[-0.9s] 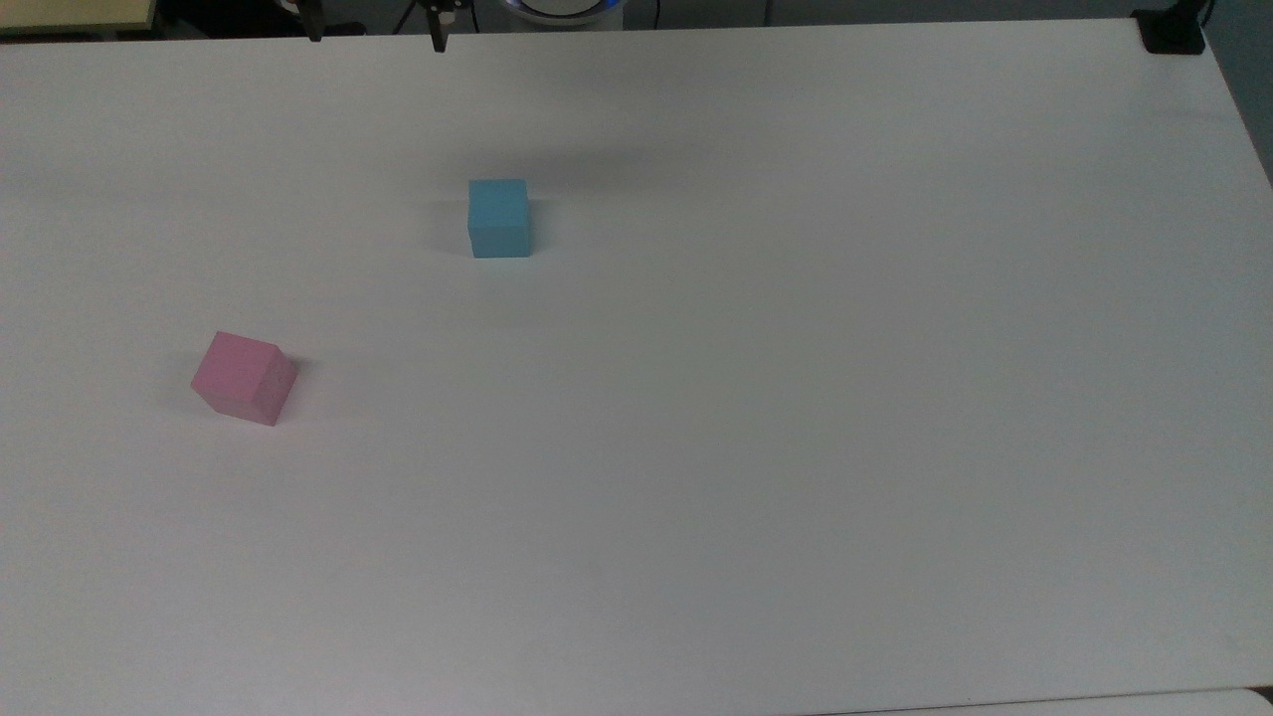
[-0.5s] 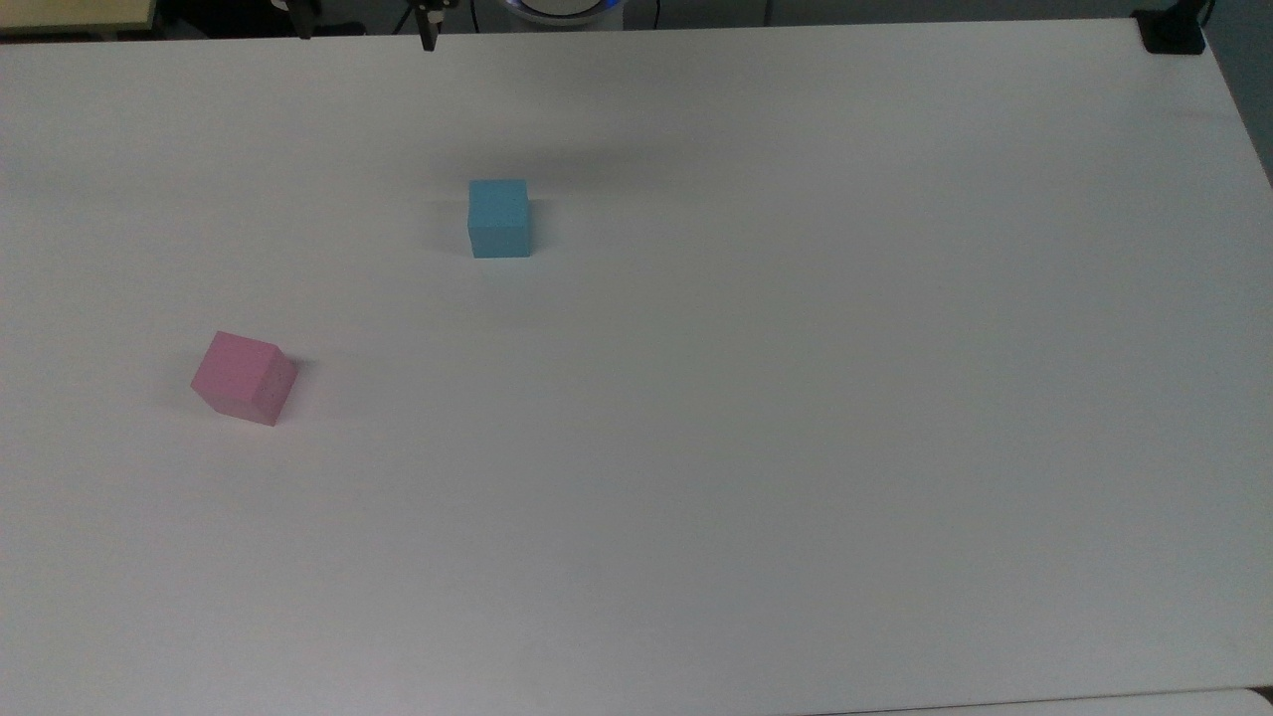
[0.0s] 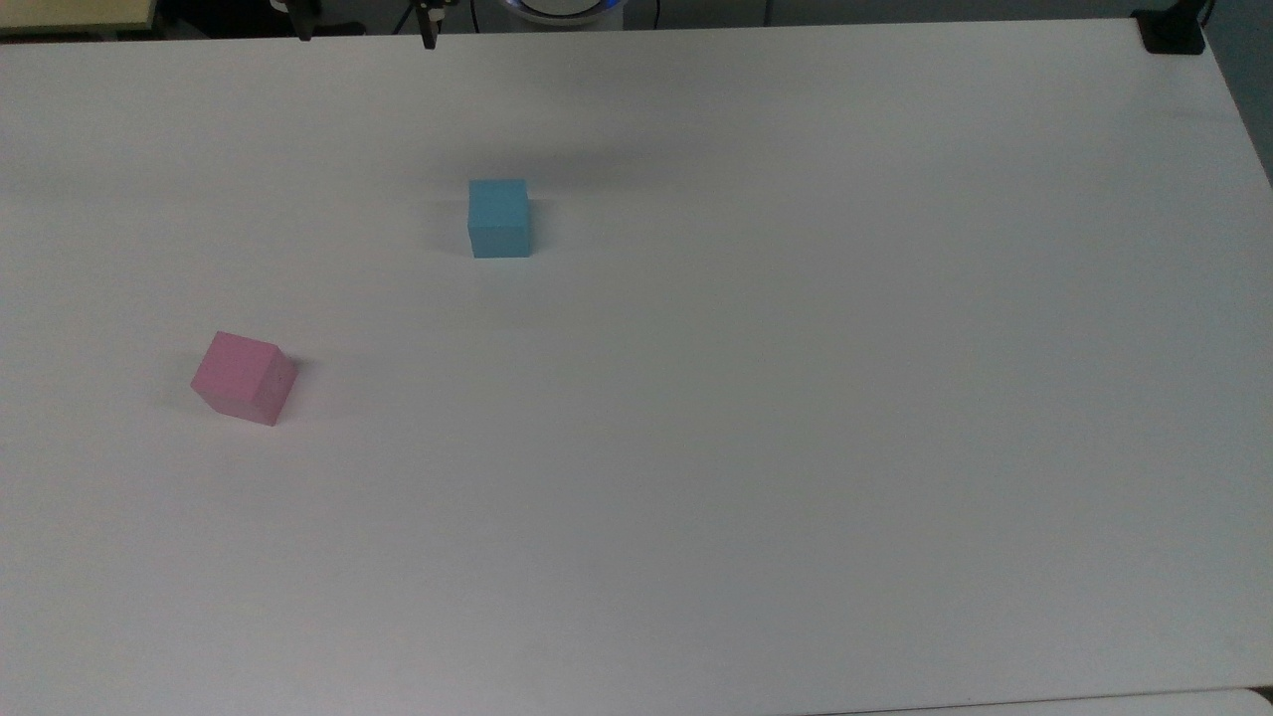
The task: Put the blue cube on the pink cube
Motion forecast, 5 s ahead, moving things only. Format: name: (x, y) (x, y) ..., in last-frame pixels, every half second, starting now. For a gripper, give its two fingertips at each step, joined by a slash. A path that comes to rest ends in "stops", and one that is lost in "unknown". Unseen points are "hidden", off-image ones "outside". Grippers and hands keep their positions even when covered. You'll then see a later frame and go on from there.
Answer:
blue cube: (499, 219) (499, 219) (499, 219) (499, 219) (497, 220) (427, 212) (271, 213) (197, 297) (179, 327) (189, 337) (194, 348)
gripper: (312, 29)/(428, 35) (375, 62)/(480, 55) (412, 162)/(503, 152) (441, 198)/(526, 185) (461, 215)/(525, 203) (448, 213)/(500, 205) (217, 175)/(277, 176) (174, 305)/(228, 312) (155, 314)/(209, 321) (164, 323)/(220, 330) (162, 326)/(242, 335)

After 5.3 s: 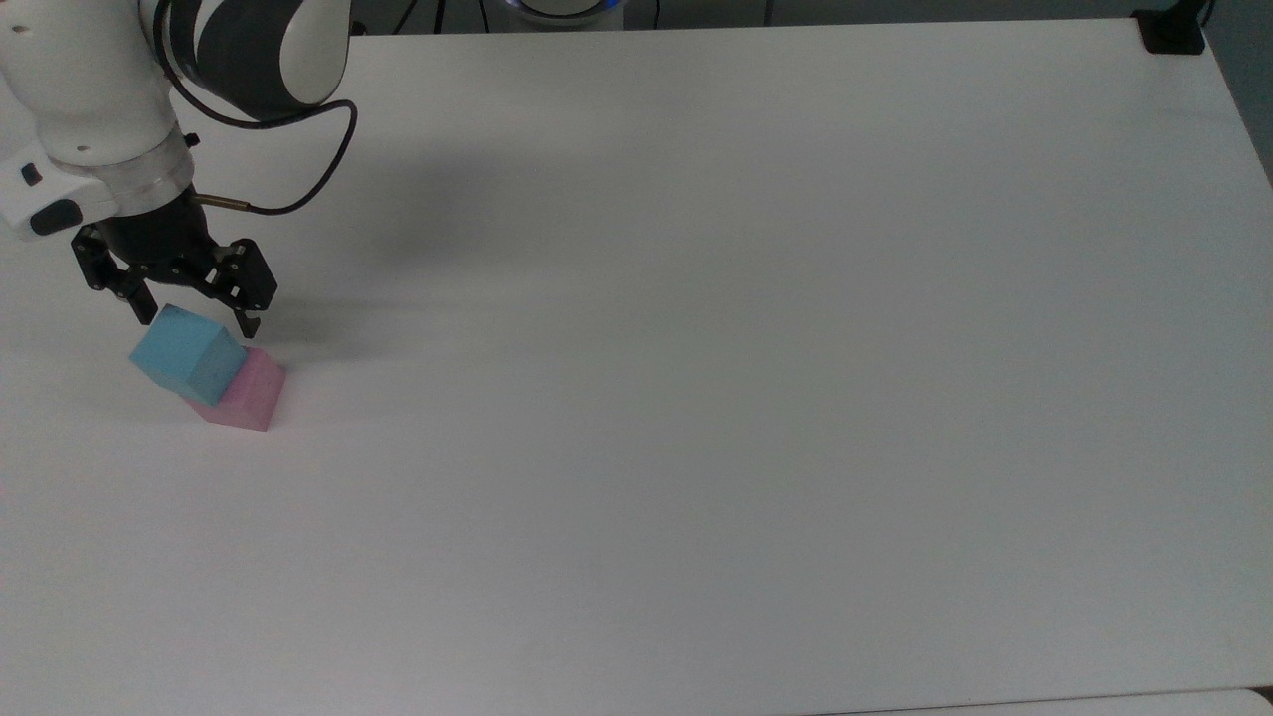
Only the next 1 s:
gripper: (154, 323)/(250, 334) (146, 322)/(245, 333) (152, 137)/(263, 143)

